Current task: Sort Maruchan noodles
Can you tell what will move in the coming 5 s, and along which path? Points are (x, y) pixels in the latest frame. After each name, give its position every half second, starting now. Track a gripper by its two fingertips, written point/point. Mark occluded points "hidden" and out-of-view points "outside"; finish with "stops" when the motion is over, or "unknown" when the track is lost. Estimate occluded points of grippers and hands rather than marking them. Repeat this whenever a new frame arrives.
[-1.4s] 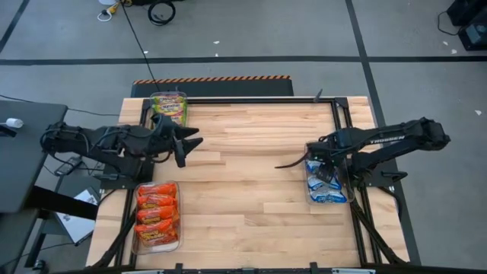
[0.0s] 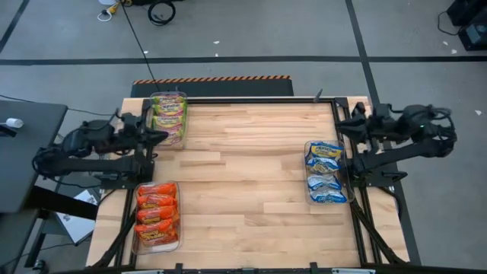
robot's left gripper: (170, 134)/(171, 135) (179, 154)/(178, 156) (178, 164)/(177, 167) (180, 169)/(179, 171) (186, 174)/(185, 176) stops
robot's right gripper: (333, 130)/(332, 127) (327, 154)/(325, 150) (331, 161)/(328, 157) (312, 167)/(310, 163) (304, 159)/(303, 156) (302, 146)/(302, 143) stops

